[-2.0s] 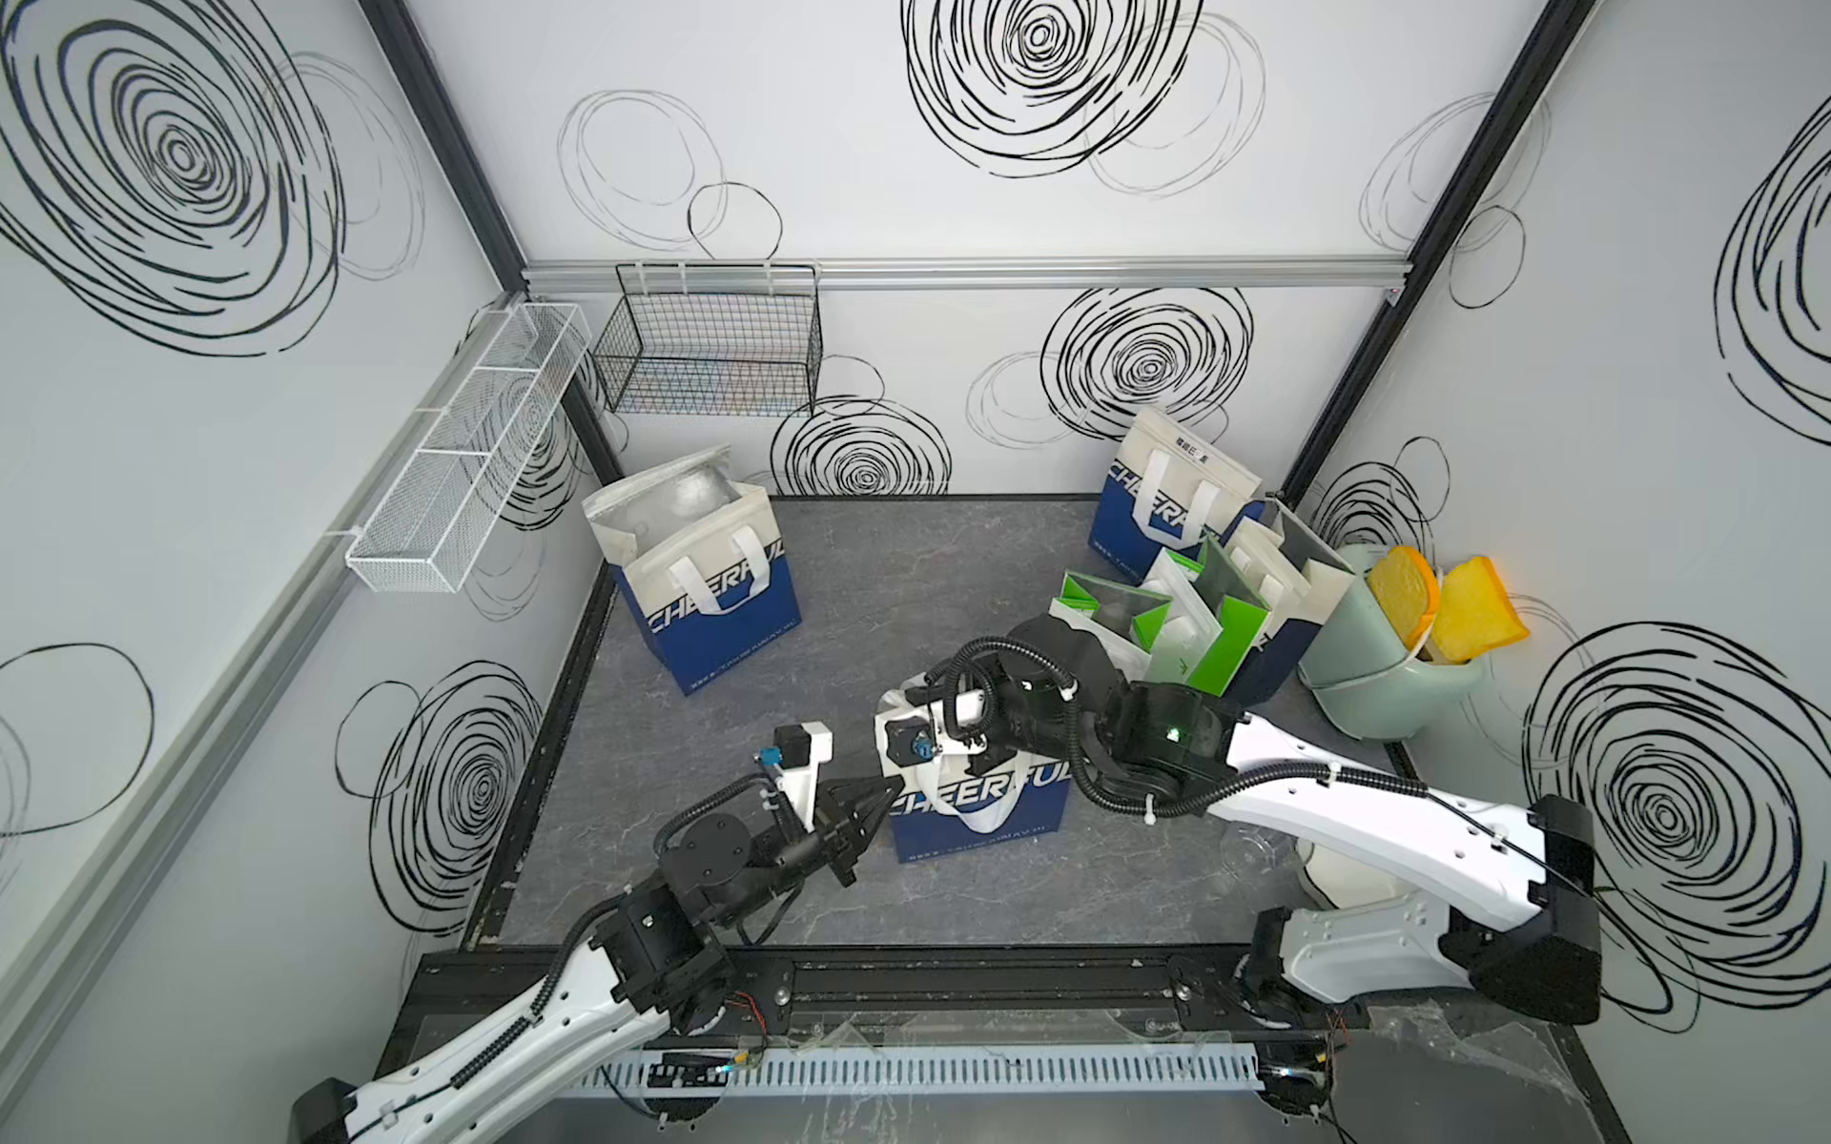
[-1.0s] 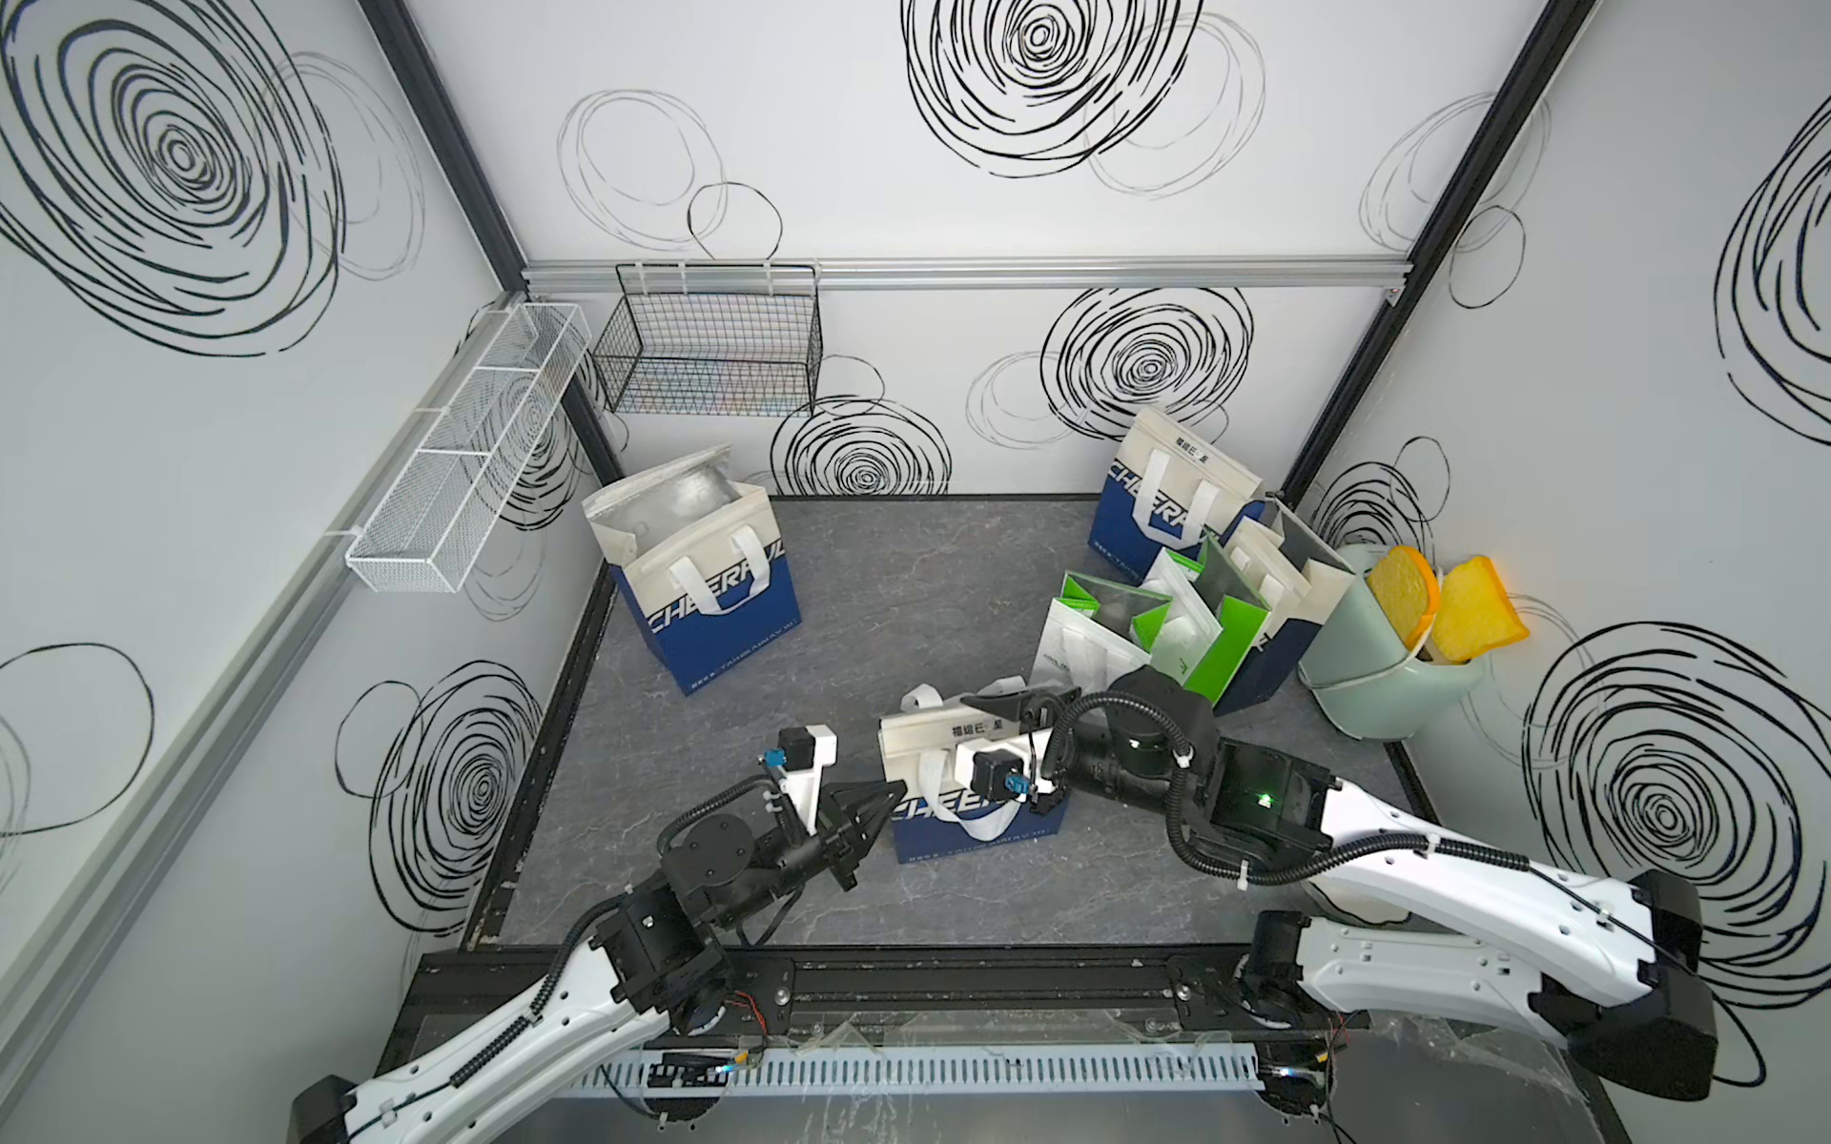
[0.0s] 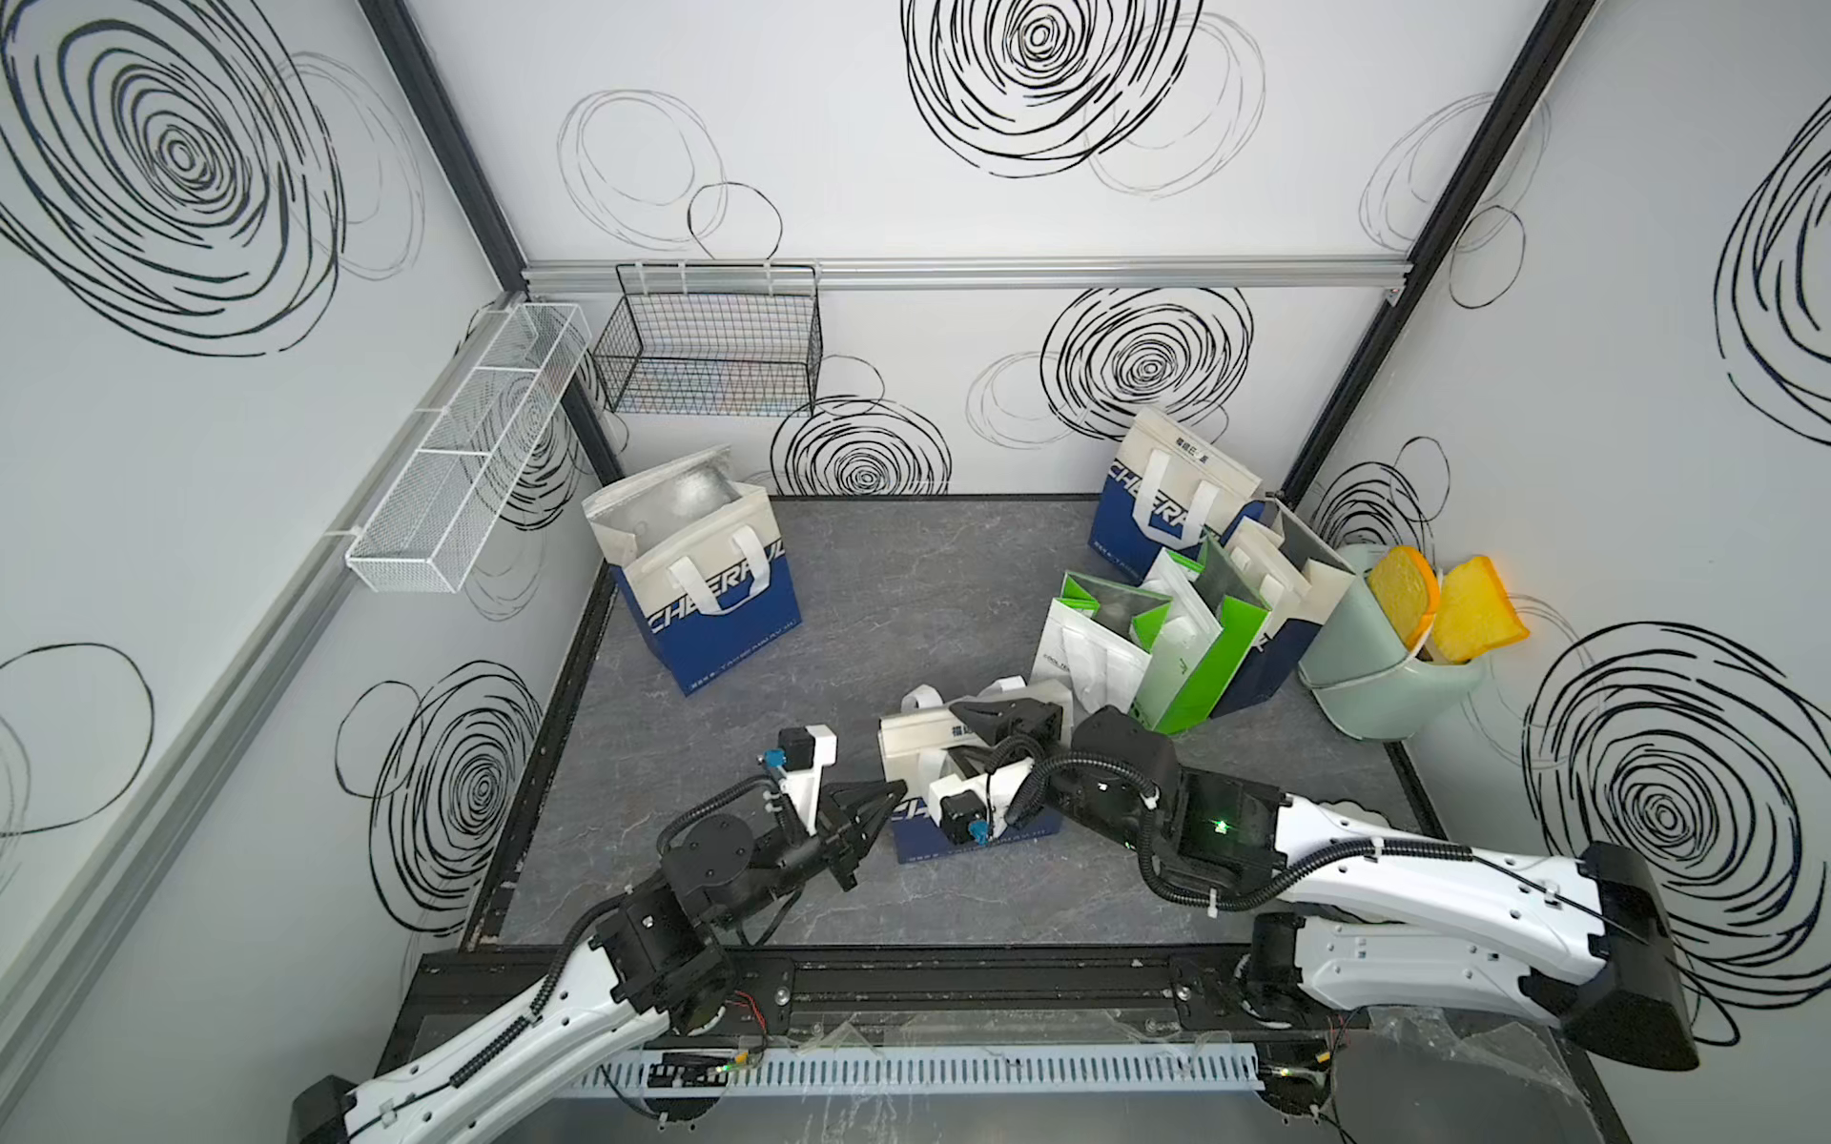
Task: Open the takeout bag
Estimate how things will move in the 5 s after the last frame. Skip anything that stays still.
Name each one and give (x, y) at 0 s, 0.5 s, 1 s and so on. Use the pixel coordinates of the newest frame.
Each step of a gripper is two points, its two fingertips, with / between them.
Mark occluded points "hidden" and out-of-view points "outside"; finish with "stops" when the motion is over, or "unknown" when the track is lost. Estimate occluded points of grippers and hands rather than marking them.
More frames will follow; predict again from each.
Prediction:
robot's right gripper: (952, 748)/(953, 708) (948, 736)/(948, 717) (948, 730)/(948, 728) (952, 711)/(952, 709) (959, 697)/(959, 695) (955, 708)/(959, 684) (966, 717)/(973, 675) (974, 766)/(977, 717) (979, 747)/(982, 706) (983, 725)/(984, 711) (982, 717)/(983, 715)

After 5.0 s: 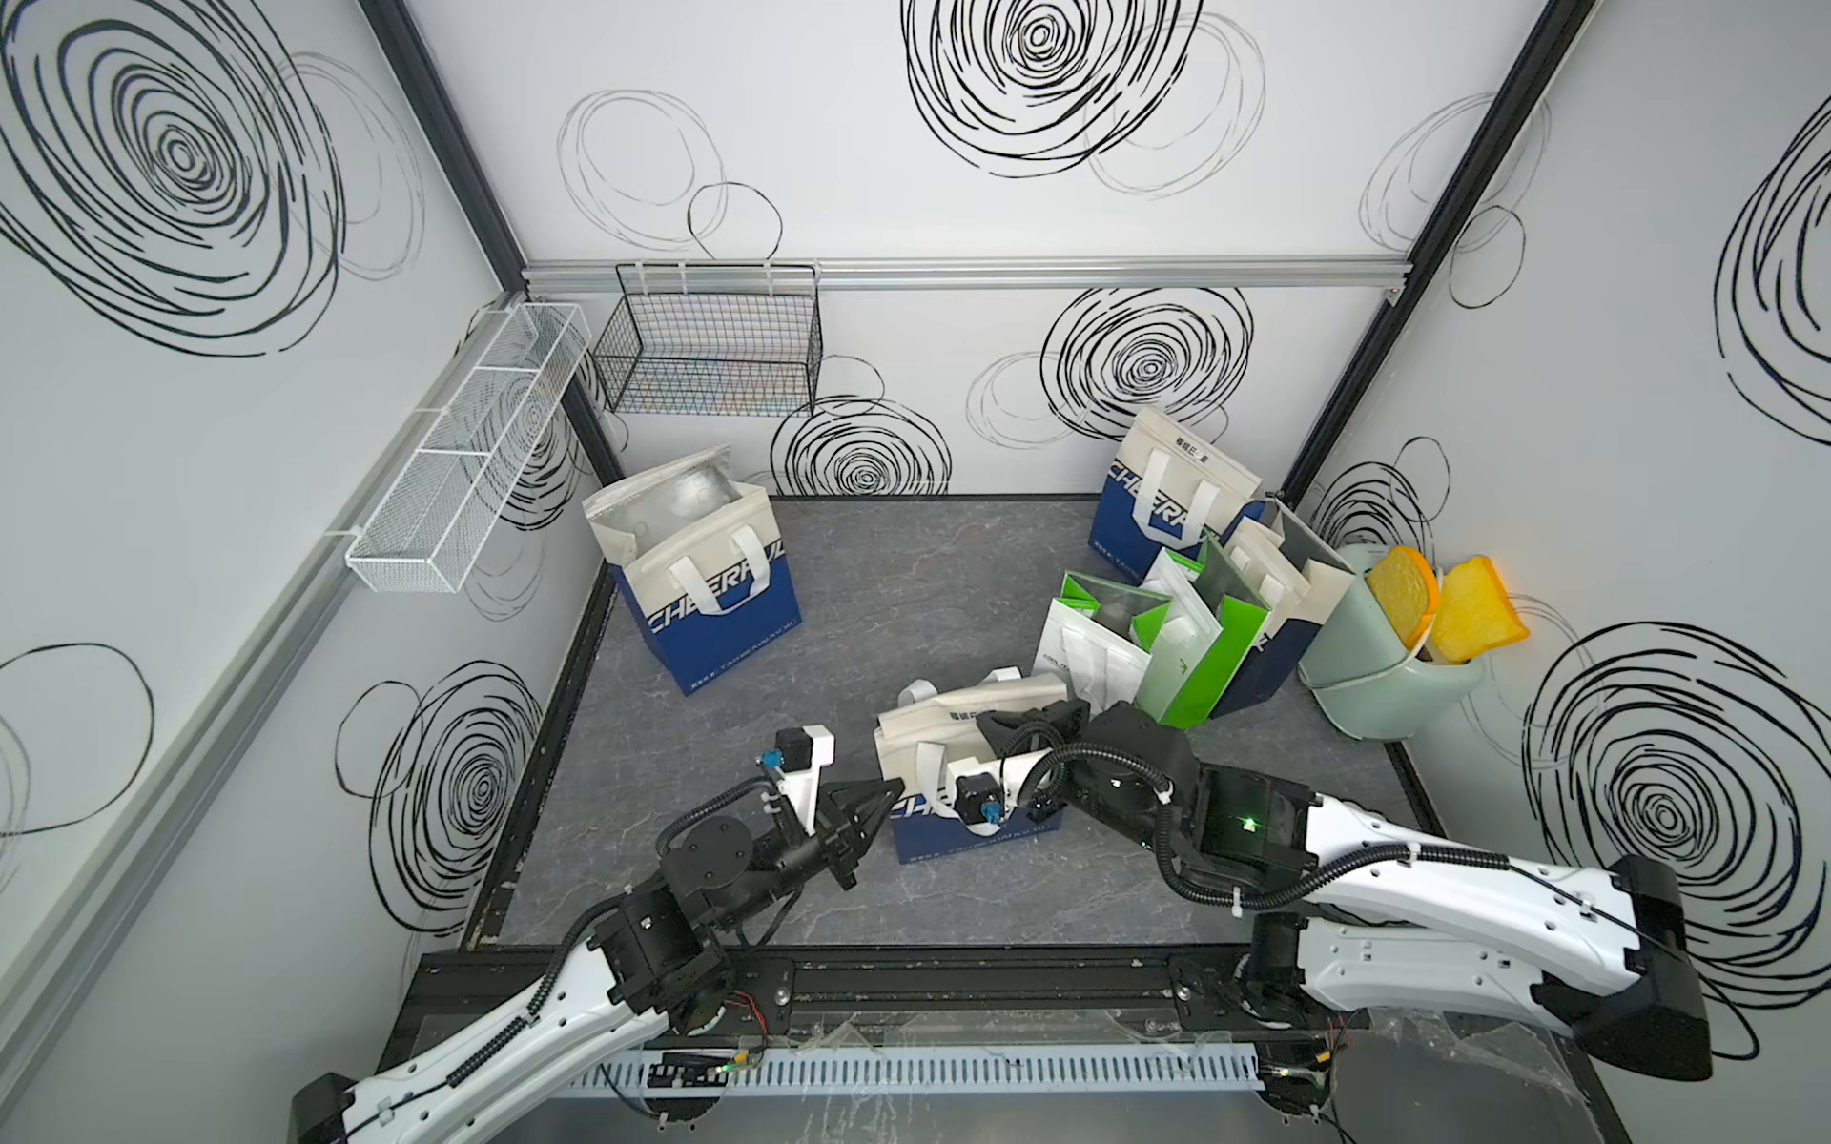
robot's right gripper: (982, 717)/(983, 715) (984, 709)/(984, 707) (981, 699)/(982, 697) (981, 643)/(982, 641) (983, 730)/(989, 678) (968, 753)/(968, 702) (972, 730)/(974, 690) (974, 711)/(974, 709) (976, 707)/(977, 706) stops

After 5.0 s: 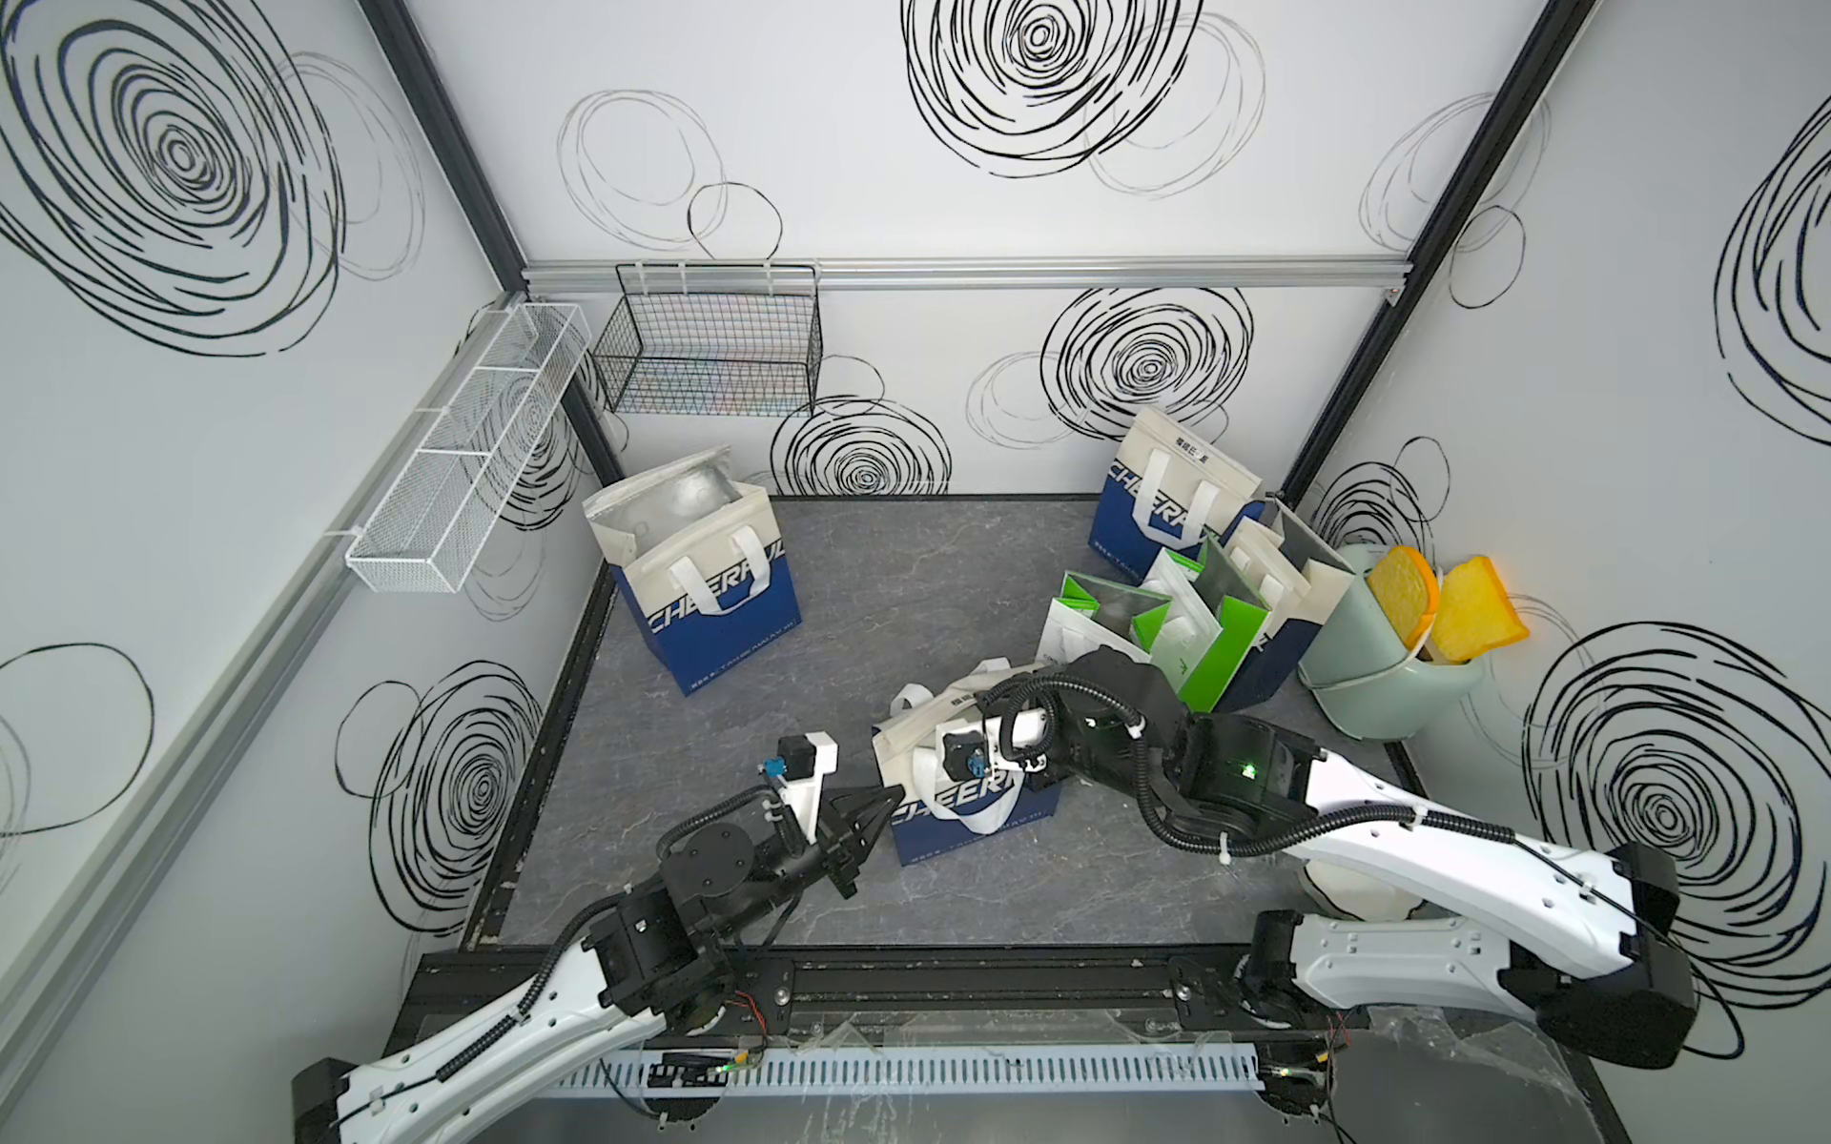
robot's right gripper: (981, 694)/(981, 692) (983, 691)/(982, 689) (977, 691)/(977, 689) (978, 695)/(978, 694) (984, 697)/(984, 695) (992, 691)/(991, 689) (992, 696)/(992, 655) (1046, 745)/(1045, 700) (1043, 728)/(1043, 691) (1038, 728)/(1036, 699) (1033, 712)/(1032, 710)

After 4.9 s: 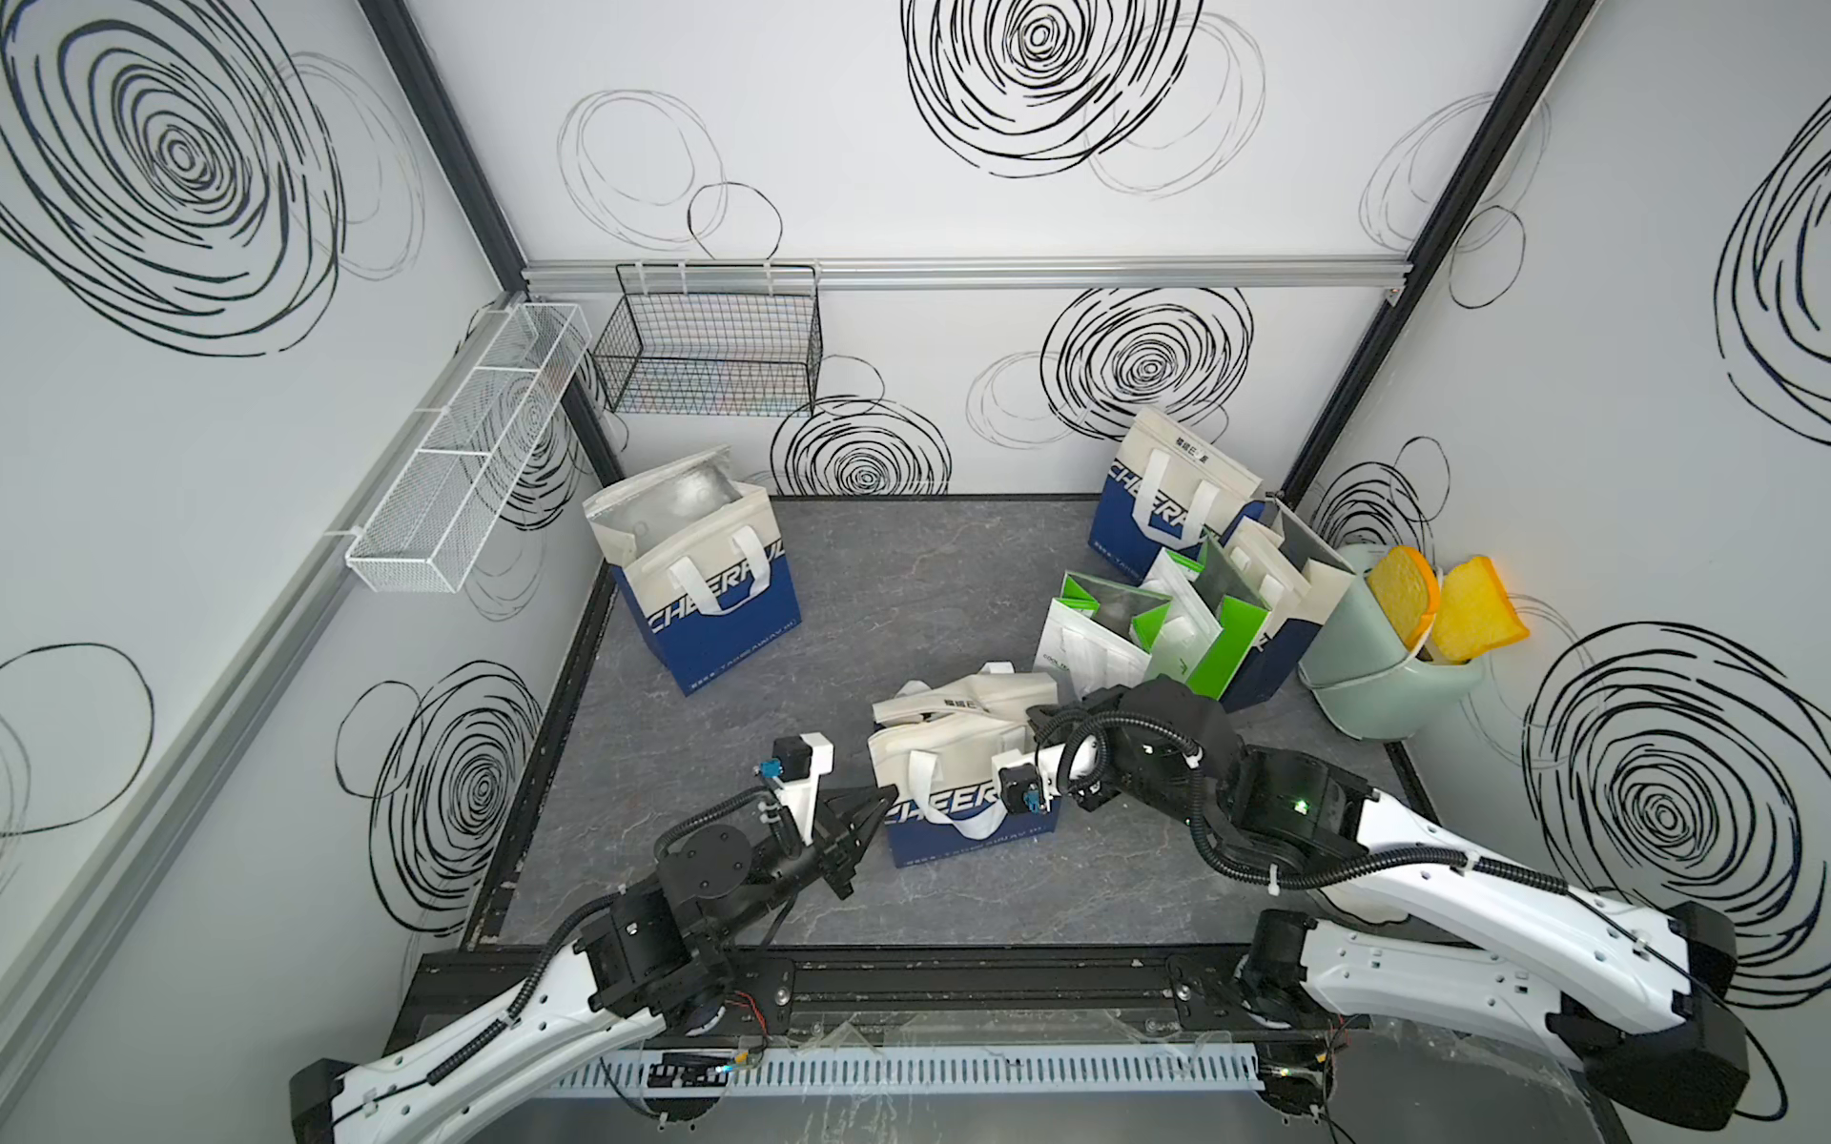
blue and cream takeout bag: (964, 766) (961, 764) (959, 766) (963, 766) (969, 763) (968, 764) (939, 746) (853, 705) (799, 683) (769, 666) (755, 674)
robot's left gripper: (895, 789)/(896, 790) (894, 788)/(896, 789) (895, 788)/(897, 789) (896, 789)/(897, 790) (897, 792)/(898, 793) (893, 790)/(895, 792) (864, 755)/(866, 756) (756, 693)/(758, 693) (693, 676)/(695, 675) (689, 661)/(692, 661) (673, 656)/(676, 656)
robot's right gripper: (1033, 714)/(1032, 708) (1030, 707)/(1030, 705) (1025, 692)/(1025, 690) (1022, 690)/(1022, 688) (1018, 650)/(1018, 648) (1002, 666)/(1033, 599) (1055, 658)/(1098, 591) (1057, 685)/(1095, 617) (1061, 713)/(1094, 642) (1057, 721)/(1089, 650) (1050, 721)/(1079, 652)

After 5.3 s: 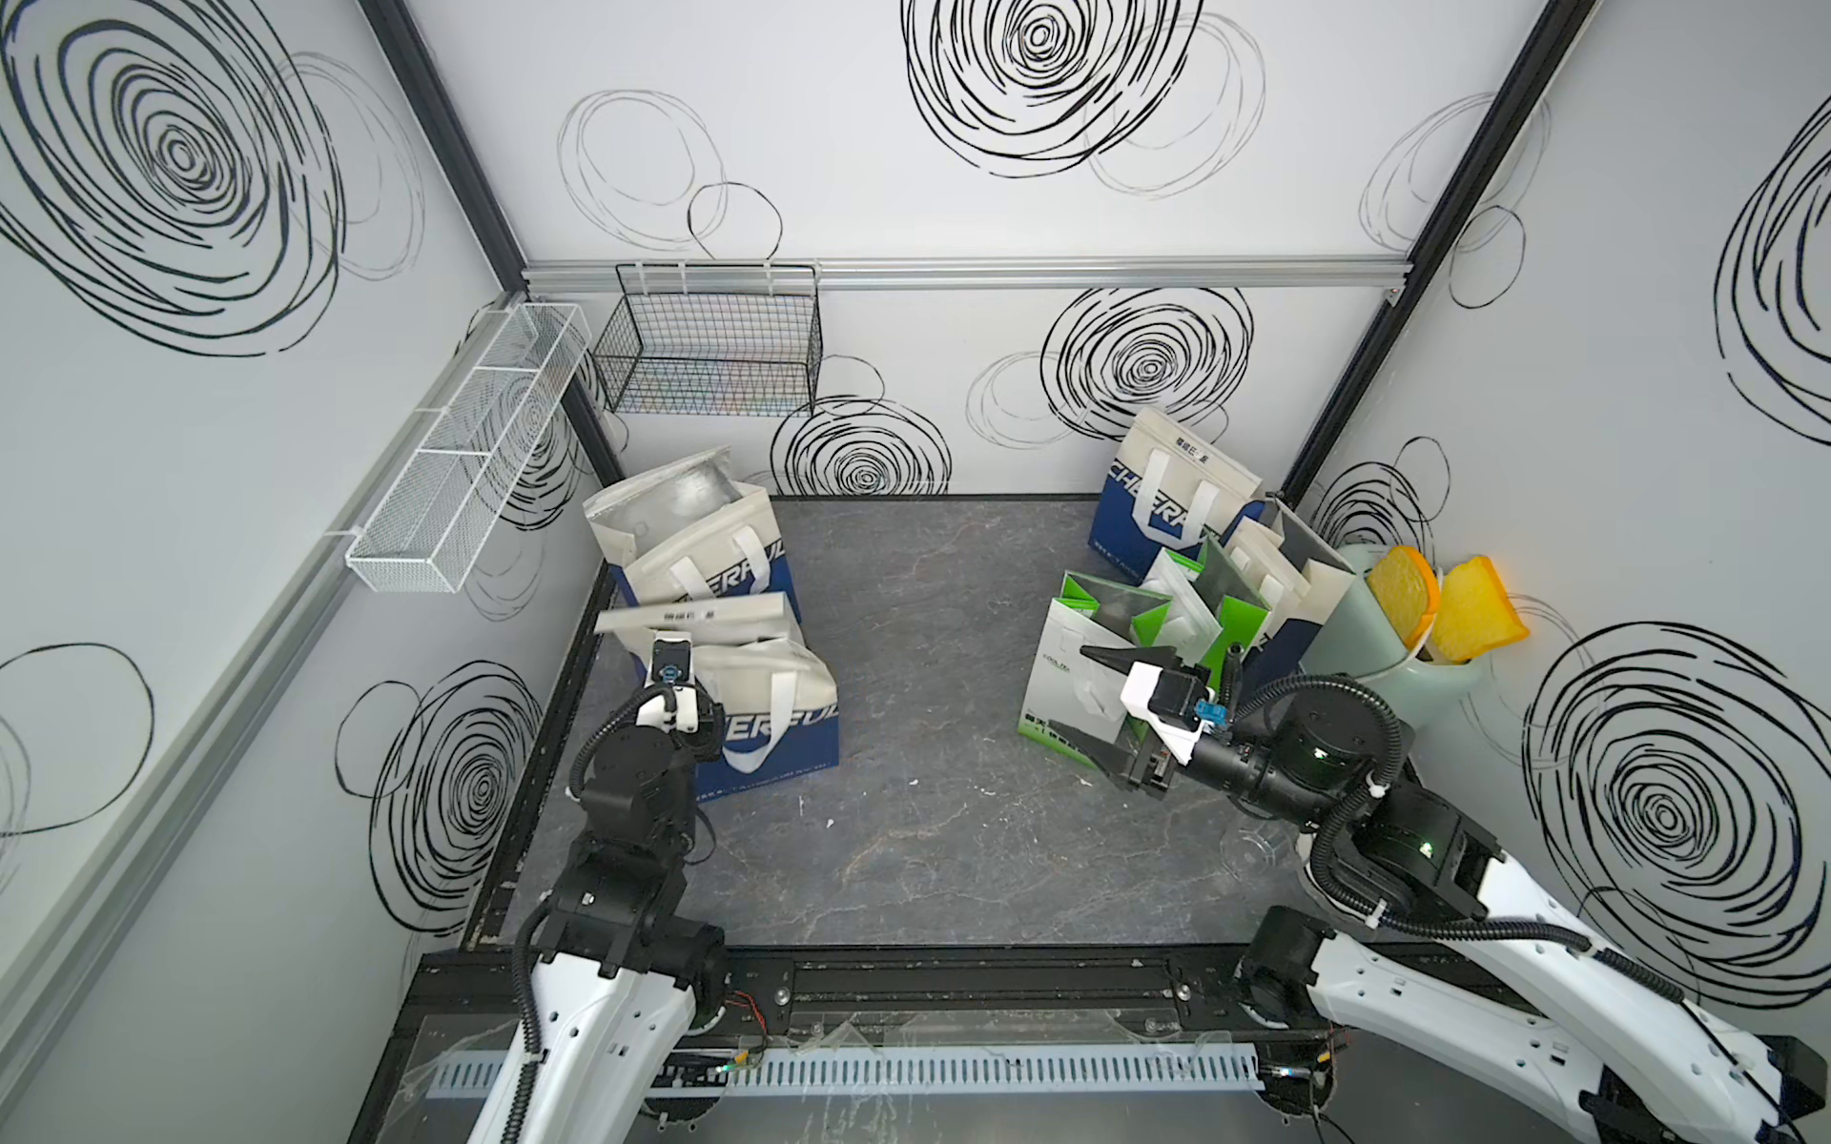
blue and cream takeout bag: (1170, 503) (1170, 503) (1170, 503) (1170, 503) (1168, 503) (1144, 505) (1046, 526) (933, 598) (928, 683) (959, 774) (973, 797)
robot's left gripper: (665, 662)/(690, 663) (667, 662)/(743, 668) (755, 704)/(807, 737) (786, 721)/(832, 760) (782, 721)/(828, 758) (779, 721)/(824, 756) (773, 720)/(819, 754) (770, 719)/(815, 751) (769, 720)/(815, 753) (813, 720)/(853, 755) (858, 751)/(890, 782)
robot's right gripper: (1050, 721)/(1080, 652) (1033, 651)/(1073, 591) (1130, 410)/(1188, 399) (1218, 423)/(1271, 421) (1189, 455)/(1232, 452) (1172, 458)/(1173, 458) (1042, 471)/(1043, 471) (928, 533)/(929, 532) (947, 625)/(948, 624) (972, 724)/(972, 723) (988, 750)/(988, 748)

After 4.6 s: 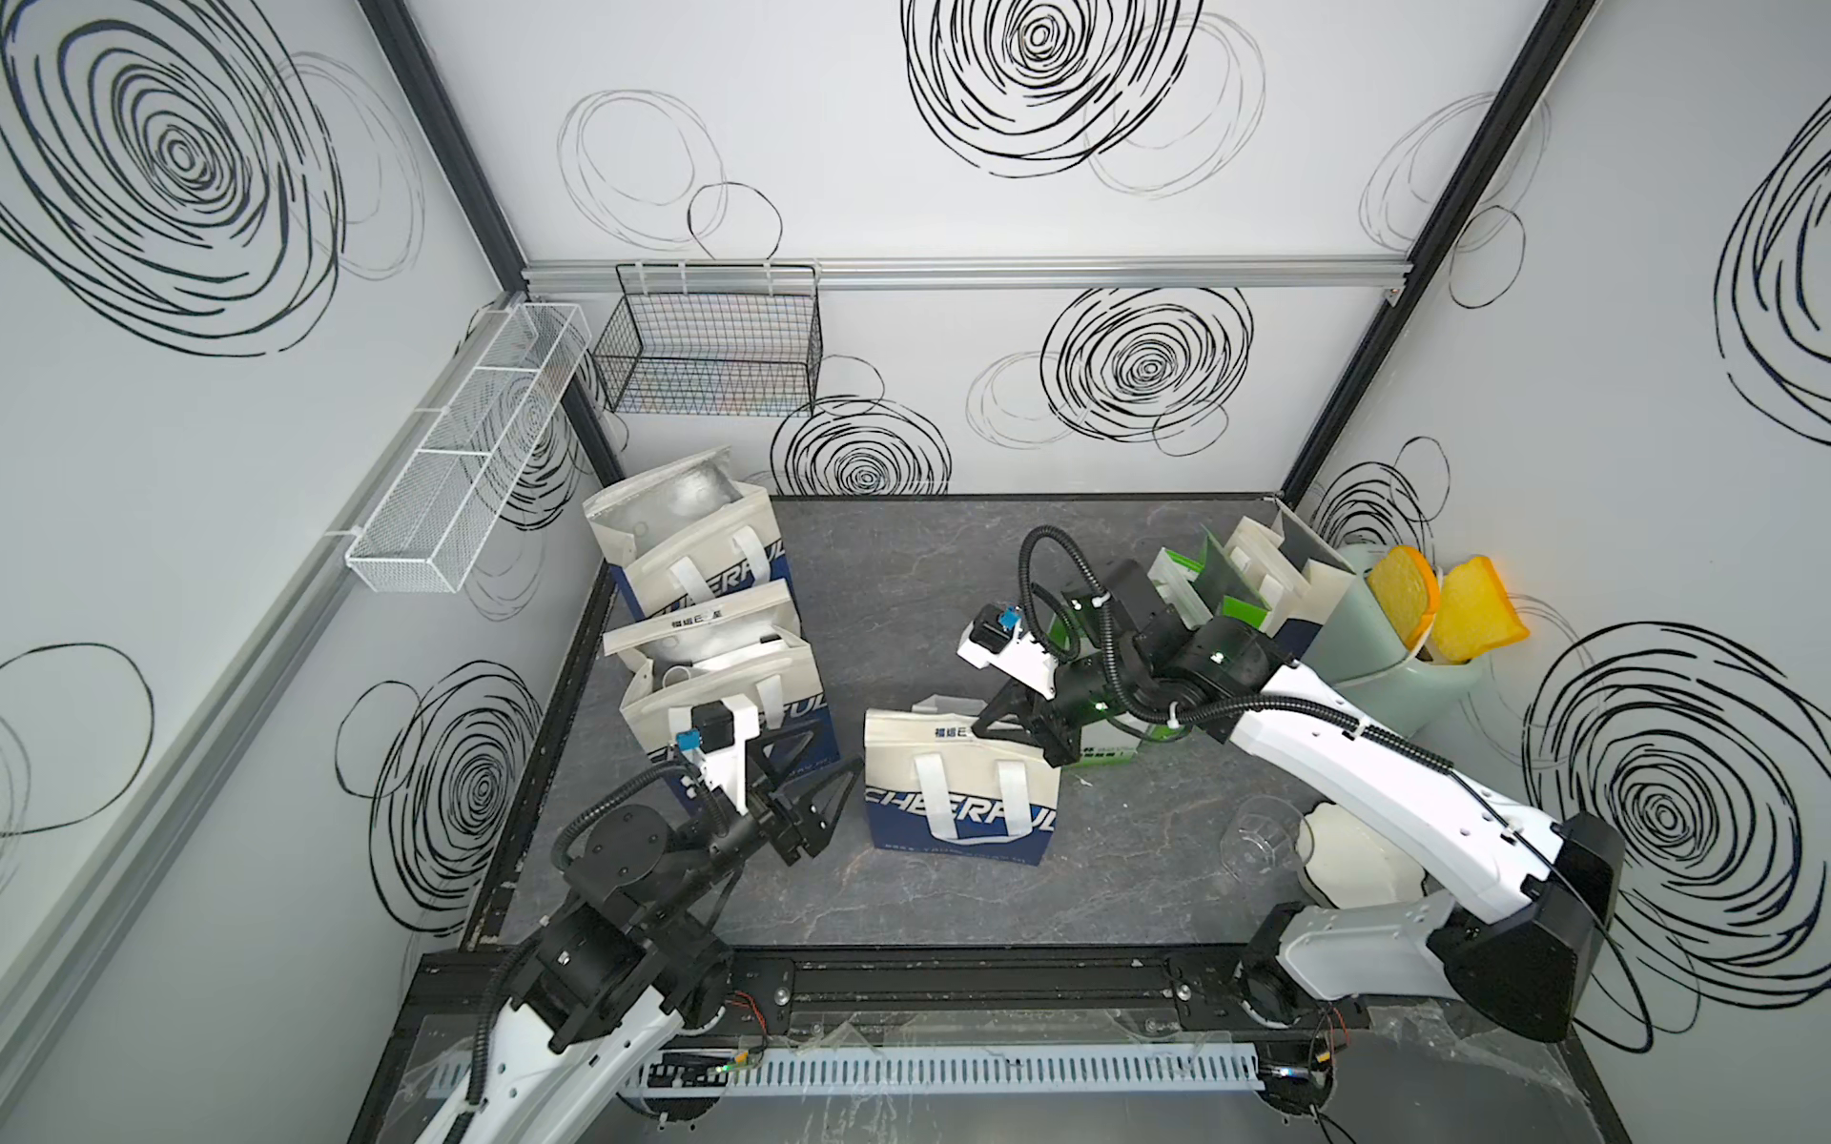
robot's left gripper: (823, 724)/(862, 758) (867, 761)/(897, 794) (903, 816)/(923, 842) (915, 839)/(916, 841) stops
robot's right gripper: (974, 733)/(975, 732) (991, 746)/(991, 745) (994, 745)/(995, 739) (994, 738)/(1001, 685) (953, 824)/(952, 754) (906, 816)/(910, 763) (901, 788)/(907, 750) (900, 768)/(906, 742) (903, 754)/(904, 752) (904, 747)/(904, 745) (934, 718)/(935, 716)

